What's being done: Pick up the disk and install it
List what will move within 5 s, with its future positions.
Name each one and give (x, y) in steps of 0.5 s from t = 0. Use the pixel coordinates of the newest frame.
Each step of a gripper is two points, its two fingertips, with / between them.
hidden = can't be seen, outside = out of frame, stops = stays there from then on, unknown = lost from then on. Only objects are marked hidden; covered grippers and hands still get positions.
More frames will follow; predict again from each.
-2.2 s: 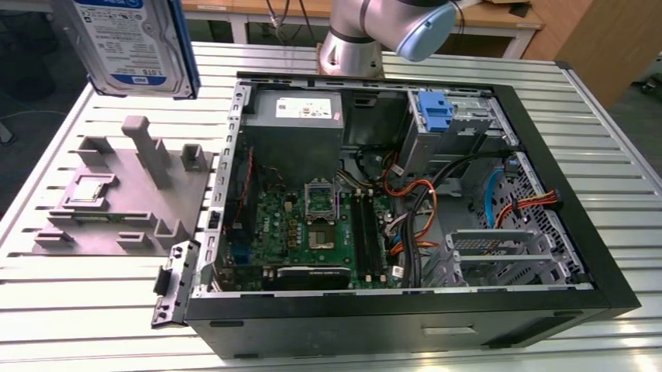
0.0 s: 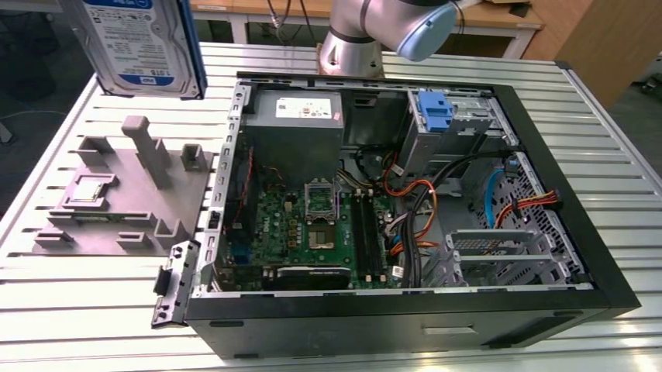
hard disk in blue caddy: (128, 24) (133, 24) (137, 25) (141, 25) (144, 25) (146, 25) (149, 26) (153, 26) stops
gripper: outside outside/(80, 0) outside/(85, 0) outside/(89, 0) outside/(93, 1) outside/(96, 1) outside/(100, 1) outside/(103, 1) stops

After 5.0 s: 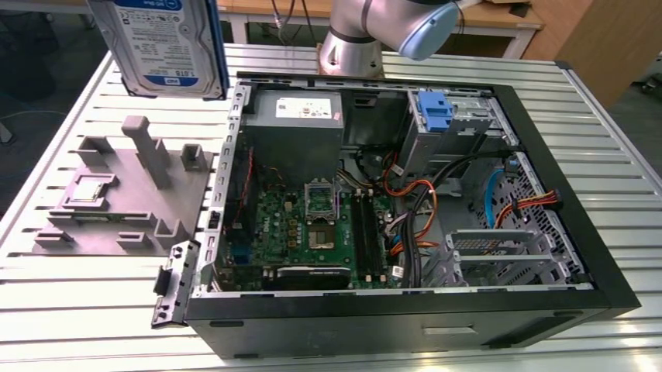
hard disk in blue caddy: (158, 26) (163, 27) (166, 29) (169, 30) (175, 31) (182, 32) (188, 32) (194, 33) (200, 33) (204, 33) (210, 33)
gripper: outside/(107, 1) outside/(114, 2) outside/(116, 4) outside/(118, 5) outside/(125, 5) outside/(133, 6) outside/(141, 6) outside/(149, 7) outside/(155, 7) outside/(159, 7) outside/(167, 8)

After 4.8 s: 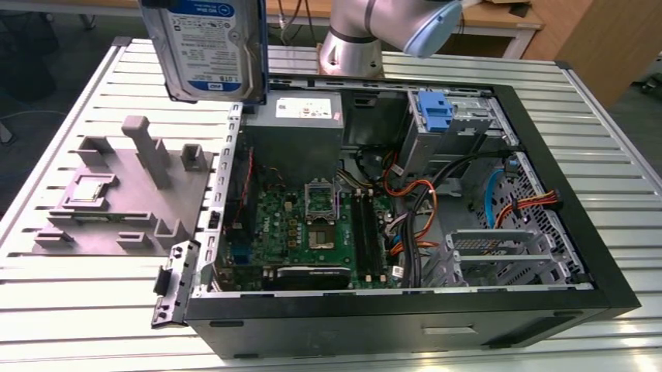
hard disk in blue caddy: (206, 33) (216, 34) (224, 35) (227, 38) (236, 39) (245, 40) (254, 41) (259, 42) (264, 45) (275, 49) (289, 51)
gripper: outside/(161, 8) outside/(176, 9) outside/(181, 11) outside/(183, 14) outside/(193, 15) outside/(204, 16) (219, 0)/(215, 16) (224, 2)/(220, 17) (225, 6)/(221, 23) (240, 9)/(236, 25) (253, 11)/(250, 27)

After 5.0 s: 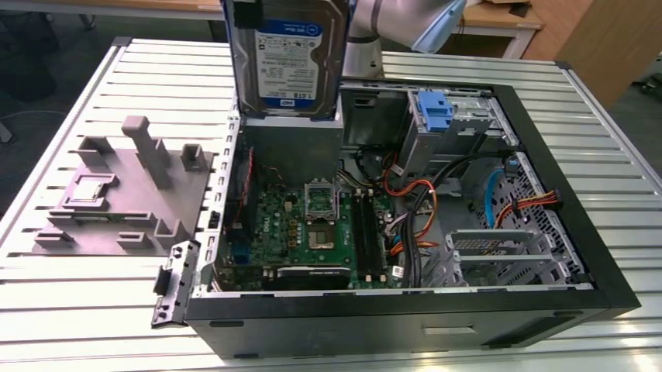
hard disk in blue caddy: (289, 51) (291, 56) (298, 60) (312, 63) (320, 66) (327, 70) (335, 73) (343, 75) stops
gripper: (253, 11)/(250, 27) (255, 16)/(252, 33) (260, 21)/(258, 38) (277, 24)/(275, 41) (289, 26)/(289, 44) (291, 31)/(291, 49) (299, 35)/(299, 53) (309, 37)/(309, 55) stops

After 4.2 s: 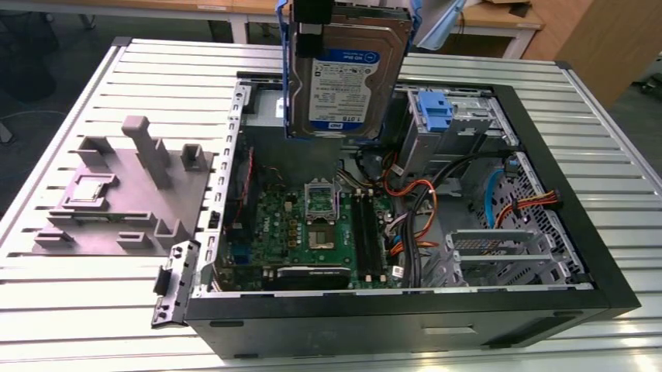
hard disk in blue caddy: (344, 75) (344, 75) (344, 75) (344, 75) (344, 75) (344, 75) (345, 77) (345, 81) (350, 87) (354, 93) (359, 98)
gripper: (309, 38)/(309, 55) (309, 38)/(309, 55) (309, 38)/(309, 56) (309, 38)/(309, 56) (309, 38)/(309, 56) (309, 38)/(309, 56) (309, 39)/(309, 57) (309, 43)/(310, 61) (310, 50)/(310, 69) (313, 57)/(313, 77) (323, 60)/(324, 80)

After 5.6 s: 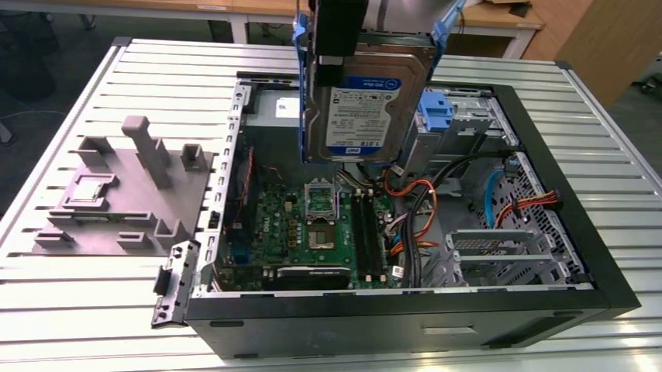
hard disk in blue caddy: (364, 101) (367, 110) (373, 117) (383, 120) (394, 123) (395, 124) (396, 125) (398, 126) (399, 128) (403, 129) (410, 129)
gripper: (327, 63)/(328, 83) (329, 71)/(330, 92) (331, 80)/(333, 101) (343, 83)/(345, 105) (358, 86)/(360, 107) (360, 87)/(363, 108) (361, 90)/(364, 111) (361, 91)/(364, 113) (361, 91)/(364, 113) (369, 92)/(373, 113) (375, 92)/(379, 114)

